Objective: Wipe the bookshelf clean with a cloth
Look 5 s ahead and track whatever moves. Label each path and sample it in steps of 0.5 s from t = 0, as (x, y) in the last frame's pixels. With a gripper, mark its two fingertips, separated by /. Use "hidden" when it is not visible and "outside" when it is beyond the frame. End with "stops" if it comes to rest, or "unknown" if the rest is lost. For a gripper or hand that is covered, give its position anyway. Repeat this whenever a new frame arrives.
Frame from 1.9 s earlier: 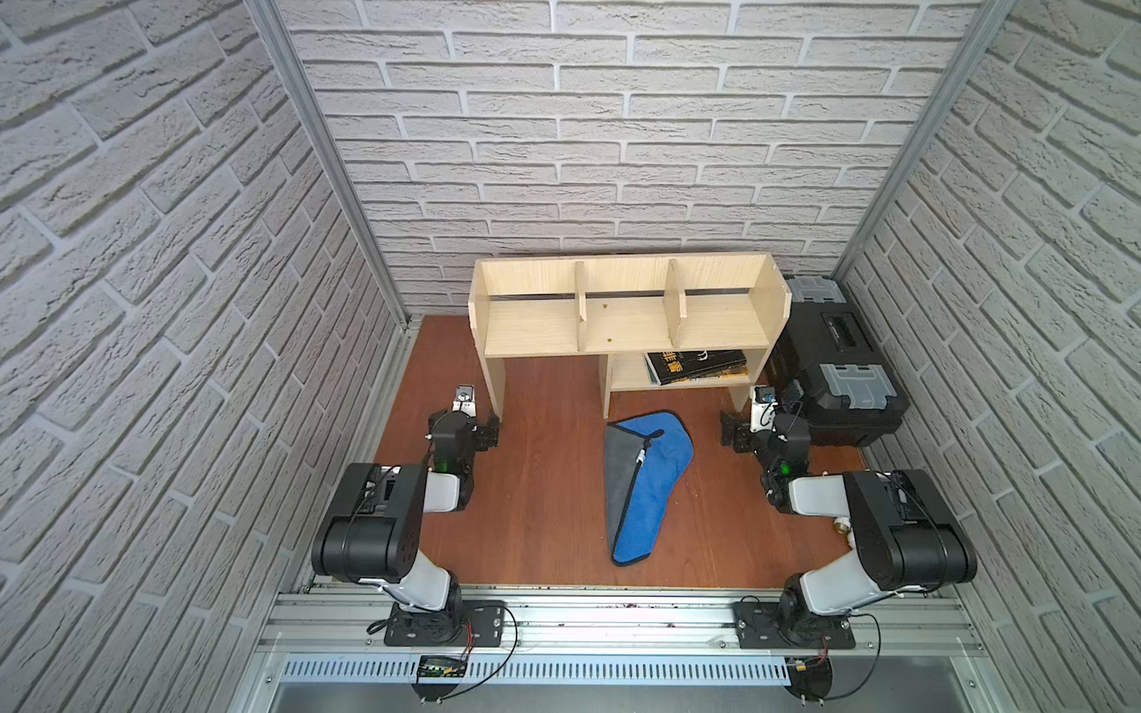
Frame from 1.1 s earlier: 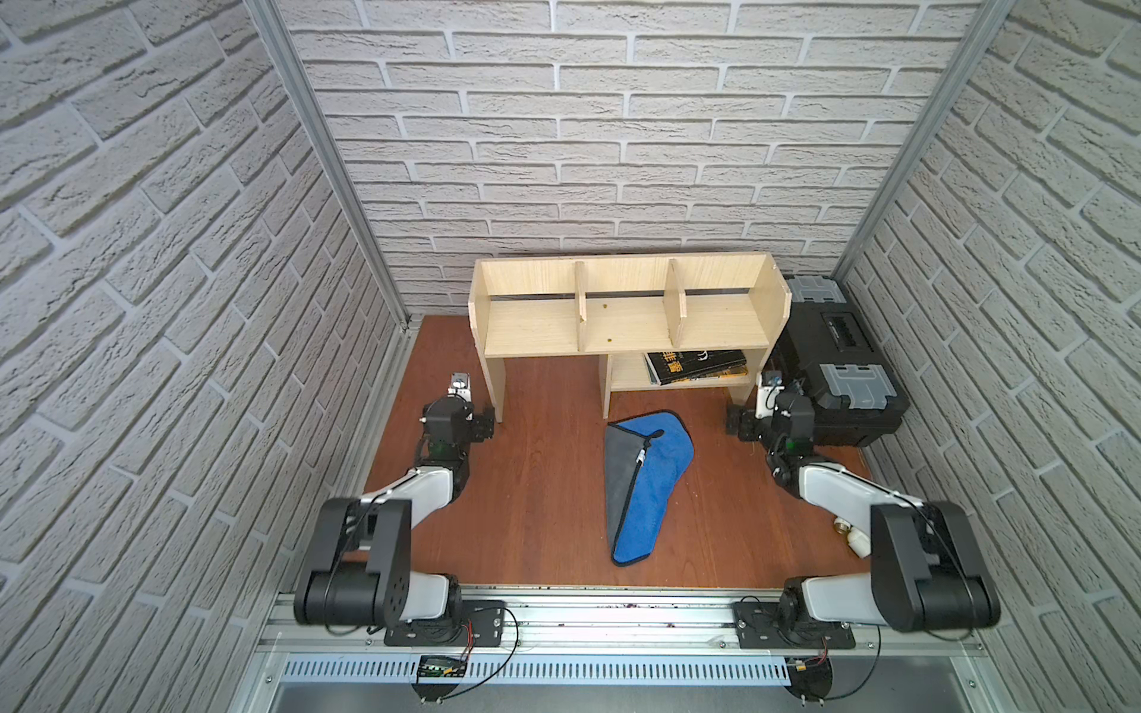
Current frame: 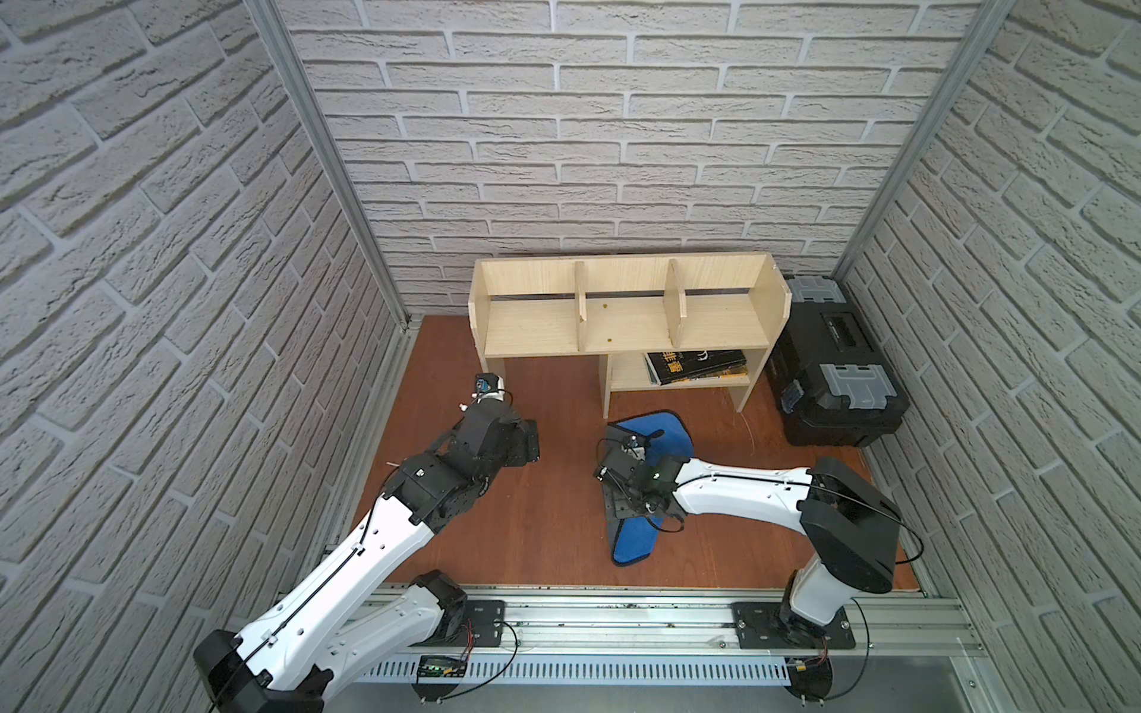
blue and grey cloth: (644, 476) (647, 474) (649, 476) (632, 439) (615, 402) (603, 385) (604, 401) (607, 403) (631, 413) (660, 415) (667, 408)
robot's left gripper: (488, 431)/(533, 423) (478, 390)/(529, 382) (443, 327)/(492, 314) (474, 328)/(491, 323) stops
robot's right gripper: (611, 496)/(649, 491) (638, 489)/(639, 489) (658, 457)/(660, 457) (658, 462)/(660, 462) (609, 411)/(611, 410) (606, 370)/(607, 370) (613, 370)/(614, 370) (615, 396)/(616, 396) (644, 394)/(646, 394) (687, 394)/(688, 394) (679, 379)/(680, 379)

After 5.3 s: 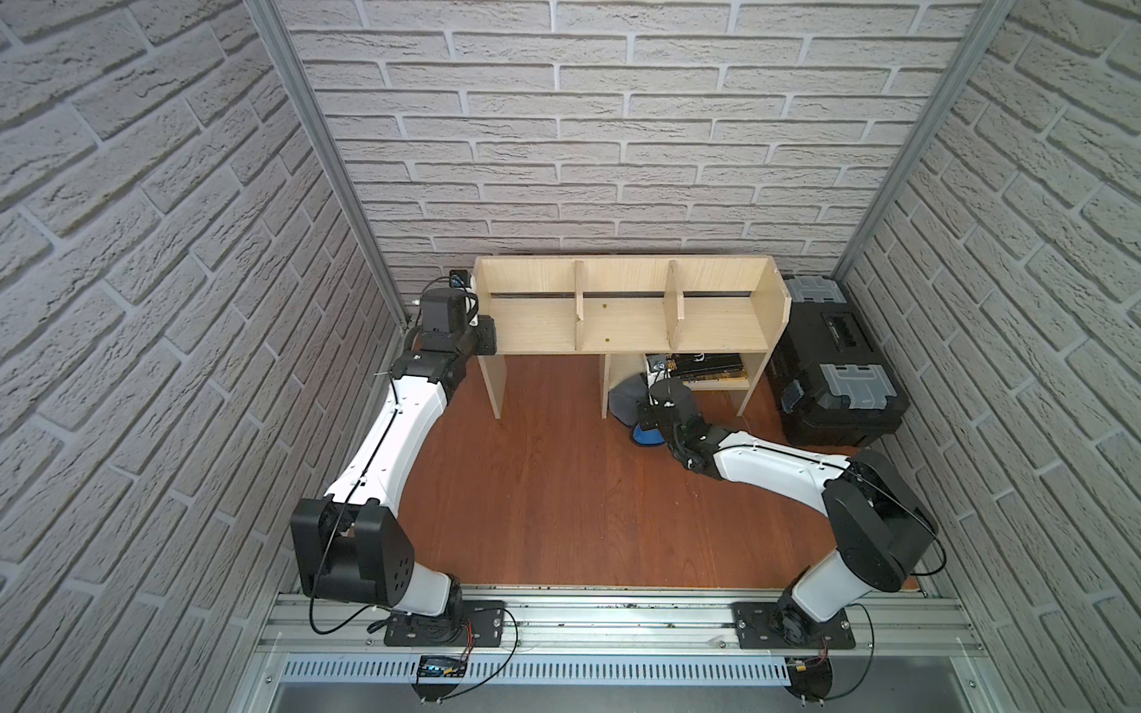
blue and grey cloth: (644, 408) (672, 412) (720, 396) (736, 401) (735, 400) (728, 418) (654, 441) (597, 397) (595, 414) (576, 388) (537, 390)
robot's right gripper: (649, 385)/(651, 384) (684, 392)/(686, 392) (751, 375)/(753, 375) (767, 390)/(769, 390) (770, 372)/(772, 372) (748, 414)/(750, 414) (648, 422)/(650, 422) (599, 376)/(601, 375) (600, 409)/(602, 408) (582, 364)/(583, 363) (517, 355)/(519, 354)

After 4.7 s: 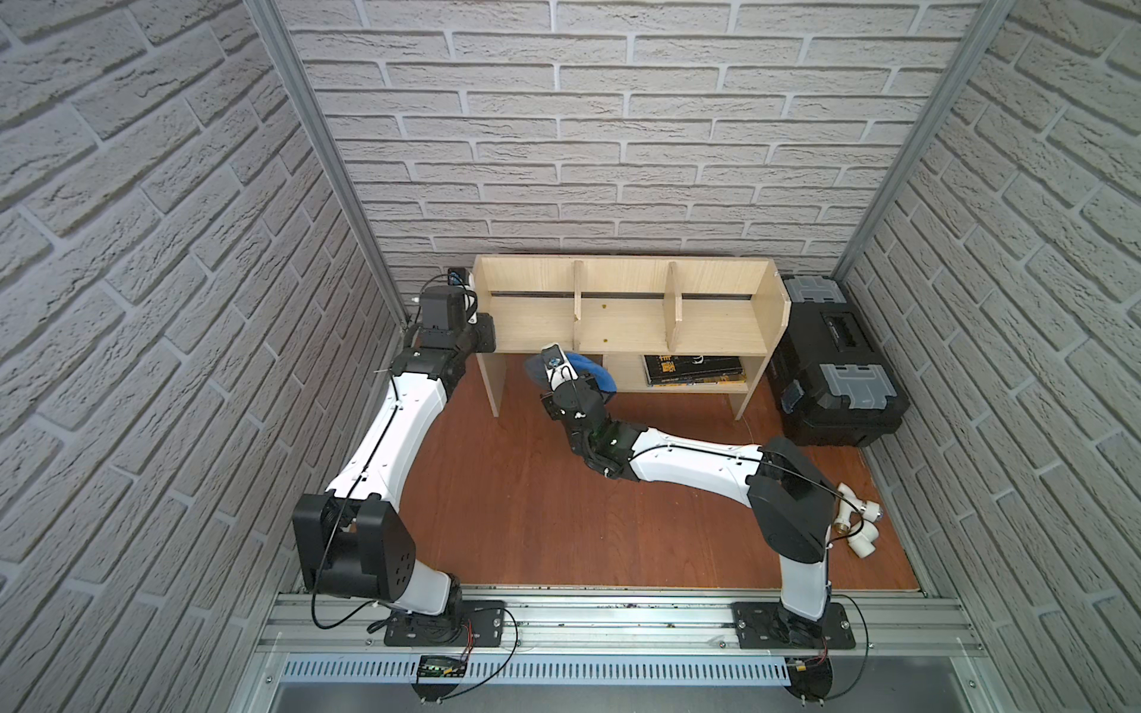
blue and grey cloth: (569, 380) (517, 397) (525, 423) (574, 401) (660, 339) (694, 330) (705, 335) (709, 339) (707, 330) stops
robot's right gripper: (558, 361)/(560, 361) (502, 366)/(504, 365) (521, 414)/(523, 413) (601, 368)/(603, 368) (680, 313)/(682, 313) (734, 298)/(736, 298) (713, 326)/(740, 327) (701, 323)/(740, 328) (726, 325)/(731, 326) (710, 309)/(715, 310) (740, 300)/(745, 301)

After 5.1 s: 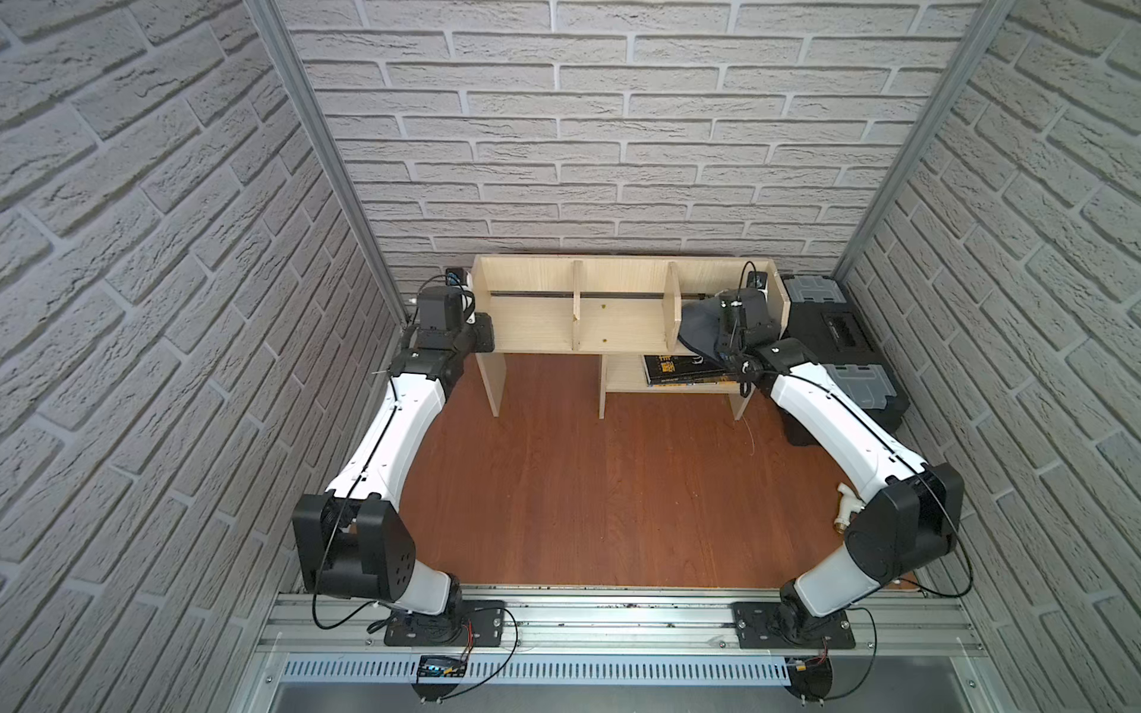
blue and grey cloth: (711, 332) (708, 330) (719, 327) (717, 337) (723, 312) (720, 339) (712, 312) (714, 322) (700, 321) (647, 302) (613, 335)
robot's right gripper: (749, 320)/(754, 320) (715, 317)/(720, 317) (750, 304)/(755, 305) (726, 336)/(731, 336) (739, 281)/(744, 281) (737, 342)/(742, 343) (712, 299)/(716, 299) (740, 314)/(745, 314) (708, 308)/(712, 309) (649, 274)/(654, 274) (614, 334)/(646, 329)

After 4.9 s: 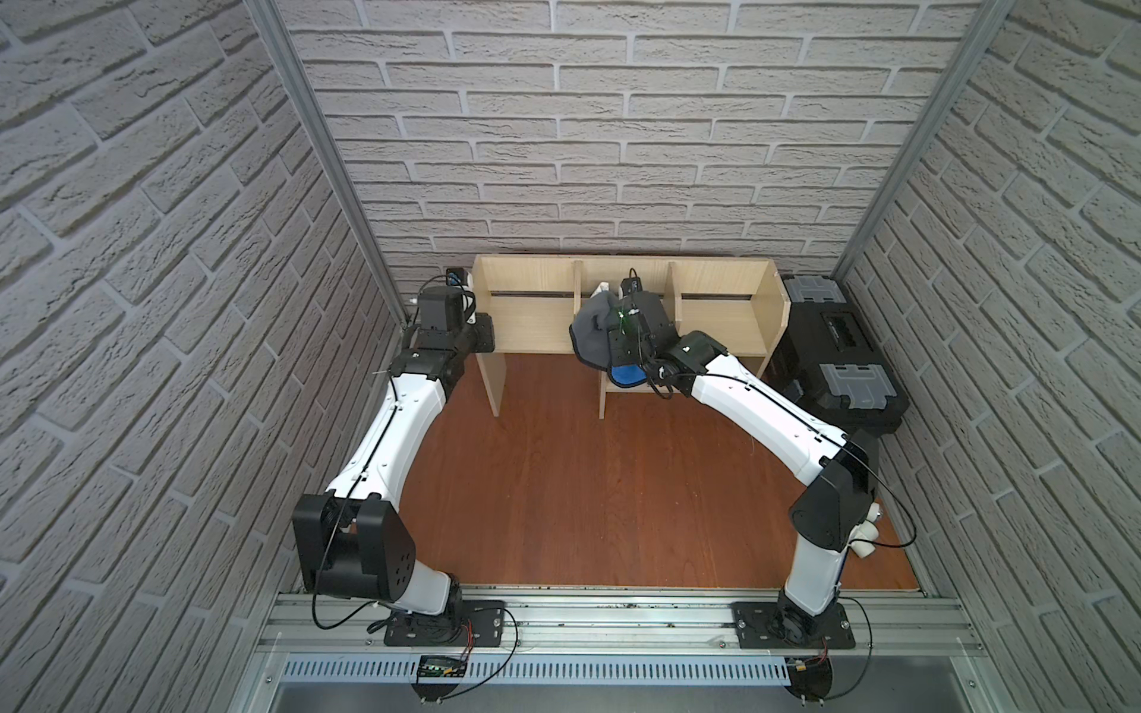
robot's right gripper: (614, 331)/(637, 327) (597, 319)/(636, 314) (639, 322)/(641, 322) (616, 304)/(618, 304) (638, 309)/(640, 309) (615, 319)/(617, 319) (624, 309)/(626, 309) (623, 324)/(625, 325) (627, 307)/(629, 308) (613, 316)/(615, 316) (646, 326)/(648, 326)

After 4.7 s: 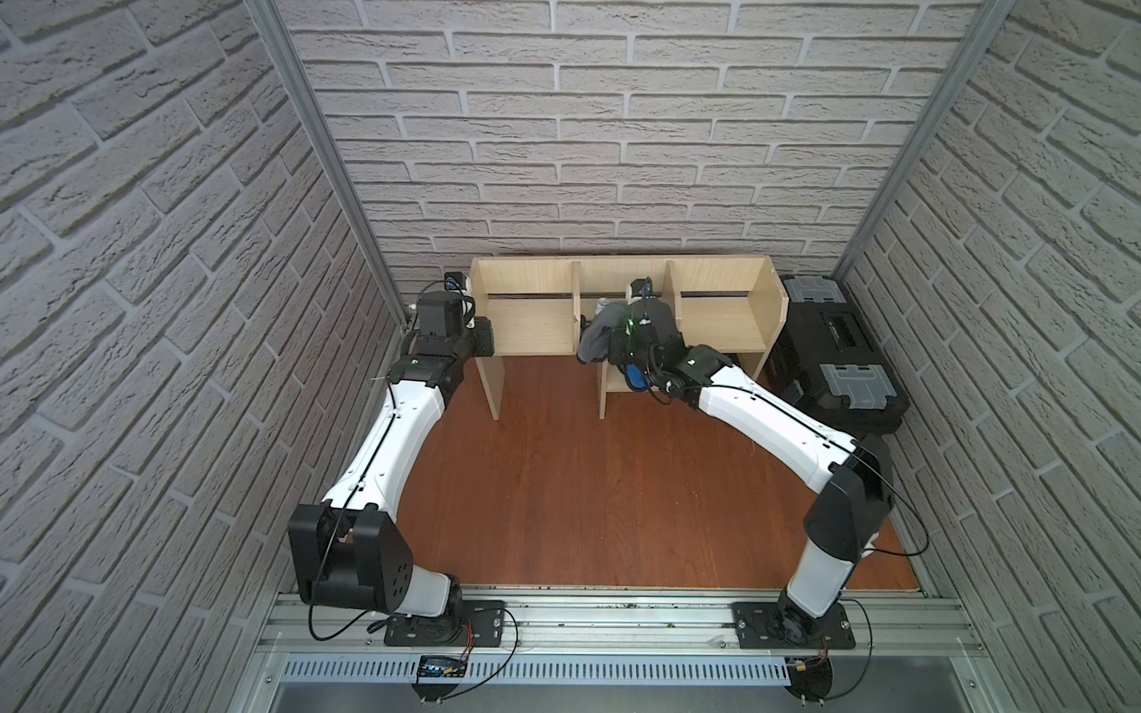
blue and grey cloth: (617, 340) (615, 362) (613, 383) (615, 396) (611, 401) (587, 378) (550, 333) (546, 333) (542, 330) (540, 316) (532, 320)
robot's left gripper: (478, 325)/(483, 324) (468, 322)/(499, 314) (564, 367)/(593, 383) (590, 374)/(611, 384) (598, 376)/(605, 379) (572, 366)/(575, 366) (532, 299)/(537, 299) (541, 322)/(545, 322) (533, 316)/(537, 316) (534, 291)/(538, 290) (521, 309)/(525, 308)
robot's right gripper: (618, 326)/(620, 326) (640, 343)/(642, 343) (609, 368)/(610, 368) (600, 387)/(601, 386) (596, 400)/(597, 396) (618, 411)/(627, 399) (709, 376)/(758, 376) (730, 317)/(776, 318) (757, 302)/(790, 305) (764, 320)/(771, 321) (766, 336)/(772, 337)

